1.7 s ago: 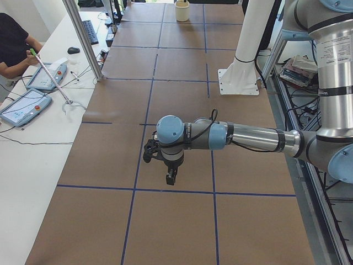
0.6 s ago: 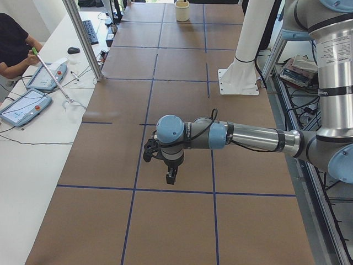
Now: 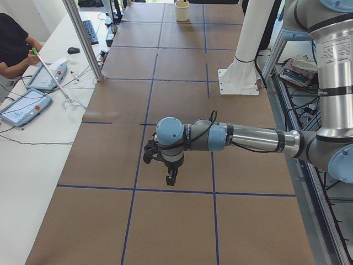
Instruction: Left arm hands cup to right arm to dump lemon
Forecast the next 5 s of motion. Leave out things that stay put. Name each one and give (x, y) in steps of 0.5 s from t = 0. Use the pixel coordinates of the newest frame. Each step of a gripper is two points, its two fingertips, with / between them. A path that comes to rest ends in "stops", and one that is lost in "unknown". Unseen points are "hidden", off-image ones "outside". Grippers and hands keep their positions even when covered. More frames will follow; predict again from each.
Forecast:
white cup with handle: hidden hidden (164, 143) (164, 143) (164, 140) (162, 135) (161, 120) (159, 97) (157, 75) (158, 62) (161, 58)
robot's left gripper: (173, 182)/(178, 162) (169, 170)/(173, 152) (171, 156)/(172, 140) (168, 149)/(168, 135) (167, 152)/(168, 140) (164, 139)/(164, 138) (159, 106)/(159, 106) (164, 79)/(164, 79) (161, 66)/(161, 65) (161, 61)/(160, 61) (165, 57)/(165, 57)
robot's right gripper: (186, 4)/(186, 0) (186, 4)/(185, 0) (186, 4)/(185, 1) (185, 4)/(184, 1) (185, 4)/(184, 2) (185, 5)/(183, 3) (180, 9)/(177, 7) (170, 15)/(167, 12) (170, 24)/(167, 21) (175, 35)/(171, 32) (180, 49)/(176, 43)

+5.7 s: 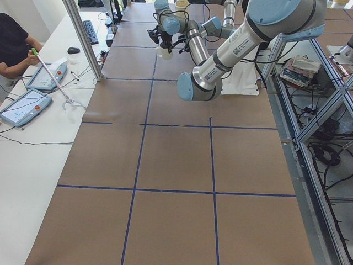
white cup with handle: (165, 52) (171, 51) (173, 49) (174, 46) (174, 44) (174, 42) hidden hidden hidden hidden hidden
robot's left gripper: (170, 53)/(170, 53) (175, 51)/(175, 51) (178, 49)/(178, 49) (180, 48)/(179, 48) (184, 49)/(178, 42) (183, 49)/(176, 39) stops
robot's right gripper: (179, 53)/(175, 46) (179, 53)/(175, 46) (179, 54)/(174, 47) (178, 54)/(174, 47) (177, 55)/(174, 48) (176, 47)/(173, 40) (175, 26)/(174, 21) (180, 10)/(179, 10) (184, 2)/(183, 7) outside/(185, 5) outside/(184, 4)

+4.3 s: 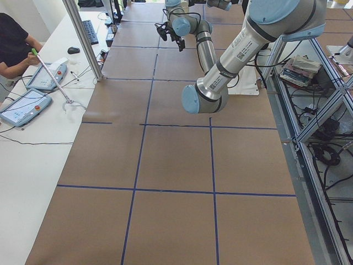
robot's left gripper: (181, 51)/(174, 42) (181, 51)/(174, 41) (182, 50)/(174, 41) (181, 50)/(174, 40) (180, 50)/(173, 41) (180, 51)/(173, 41) (180, 51)/(173, 42) (179, 51)/(172, 41) (177, 51)/(170, 41) (174, 49)/(168, 39) (174, 49)/(168, 39)
robot's right gripper: outside/(184, 6) outside/(184, 4) outside/(183, 4) outside/(184, 2) outside/(184, 3) outside/(180, 10) (172, 13)/(172, 22) (164, 24)/(165, 30) (162, 35)/(162, 36) (168, 51)/(167, 47) (171, 59)/(169, 53)

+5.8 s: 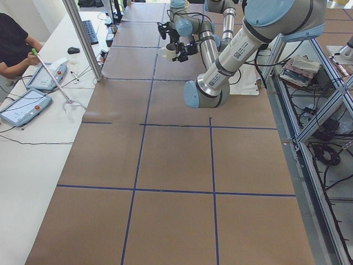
white cup with handle: (170, 52) (171, 52) (172, 51) (171, 51) (170, 50) (166, 60) (163, 85) (163, 120) (166, 133) (169, 143) (172, 152)
robot's left gripper: (177, 54)/(172, 44) (177, 56)/(173, 47) (177, 57)/(173, 50) (175, 54)/(175, 53) (174, 51)/(174, 51) (170, 57)/(170, 57) (161, 91)/(161, 90) (164, 130)/(164, 129) (170, 149)/(170, 148) (173, 159)/(173, 150) (167, 157)/(168, 140)
robot's right gripper: (173, 60)/(171, 52) (174, 60)/(172, 52) (175, 59)/(173, 51) (177, 60)/(175, 51) (179, 61)/(177, 52) (180, 59)/(177, 50) (178, 51)/(175, 43) (173, 41)/(169, 33) (171, 30)/(167, 24) (169, 21)/(166, 16) (170, 4)/outside

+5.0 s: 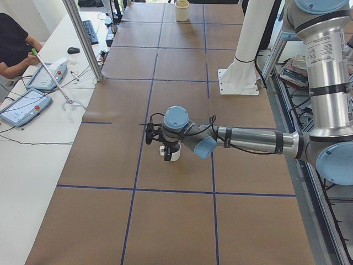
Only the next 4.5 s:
robot's left gripper: (167, 157)/(168, 140) (166, 157)/(170, 139) (179, 165)/(181, 146) (184, 181)/(185, 161) (187, 184)/(186, 163) (187, 184)/(186, 164) (187, 183)/(186, 163) (186, 182)/(185, 162) stops
robot's right gripper: (170, 5)/(167, 1) outside outside outside (192, 2)/outside stops

